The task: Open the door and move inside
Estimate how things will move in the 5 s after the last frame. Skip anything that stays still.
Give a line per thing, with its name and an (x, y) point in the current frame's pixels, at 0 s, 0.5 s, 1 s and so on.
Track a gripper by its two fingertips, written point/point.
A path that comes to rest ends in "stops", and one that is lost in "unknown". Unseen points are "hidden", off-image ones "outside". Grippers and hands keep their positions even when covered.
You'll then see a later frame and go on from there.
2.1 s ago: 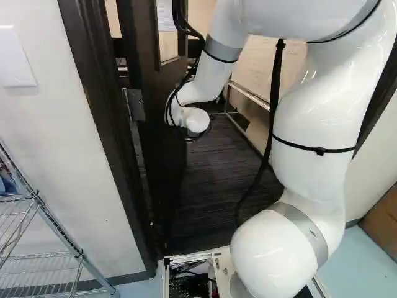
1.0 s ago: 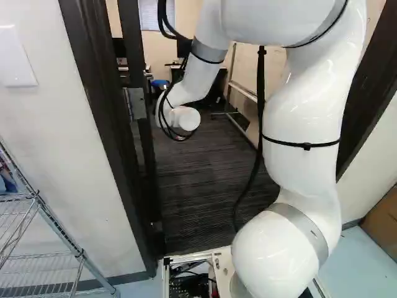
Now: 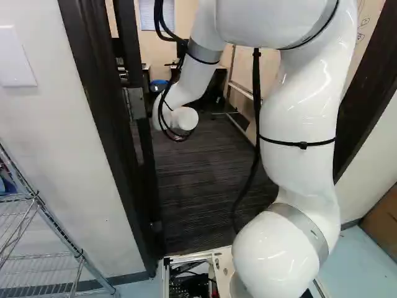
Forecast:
robot's right gripper: (149, 112)/(172, 109) (146, 113)/(169, 109) (145, 114)/(168, 109) (145, 114)/(168, 109) (146, 114)/(170, 109) (152, 113)/(175, 109) (161, 113)/(183, 109) (170, 113)/(193, 110) (179, 113)/(202, 110) (188, 113)/(211, 111) (197, 114)/(221, 113)

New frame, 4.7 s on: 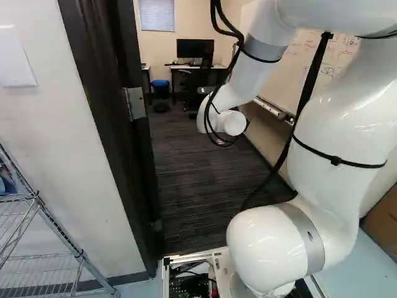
dark brown door with window: (134, 109) (134, 109) (134, 109) (134, 109) (134, 109) (134, 109) (134, 109) (134, 109) (134, 109) (125, 111) (104, 114)
robot's right gripper: (192, 113)/(215, 112) (198, 114)/(221, 113) (199, 116)/(222, 115) (201, 121)/(226, 120) (204, 129)/(230, 128) (205, 134)/(232, 133) stops

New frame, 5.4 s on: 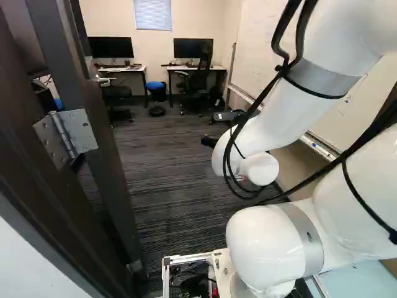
dark brown door with window: (87, 117) (71, 125) (59, 143) (50, 163) (45, 179) (40, 193) (36, 219) (32, 246) (25, 273) hidden hidden

